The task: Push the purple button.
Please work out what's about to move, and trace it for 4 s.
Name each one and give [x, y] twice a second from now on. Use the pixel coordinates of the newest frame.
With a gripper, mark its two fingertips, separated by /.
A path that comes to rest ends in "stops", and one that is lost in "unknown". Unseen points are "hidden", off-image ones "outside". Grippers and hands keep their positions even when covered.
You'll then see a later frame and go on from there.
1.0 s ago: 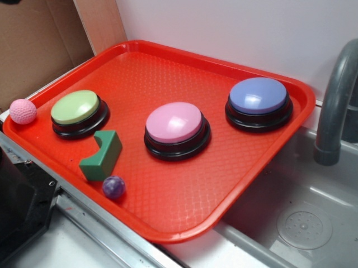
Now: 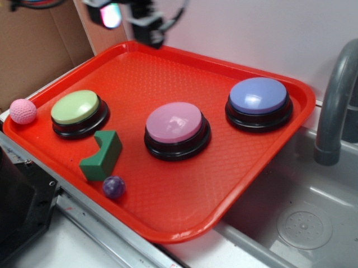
robot's right gripper: [115, 29]/[150, 44] [181, 56]/[220, 65] [200, 71]/[237, 81] [213, 69]/[252, 80] [237, 90]/[274, 107] [237, 89]/[271, 103] [219, 65]/[249, 88] [204, 42]/[235, 63] [183, 36]/[215, 53]

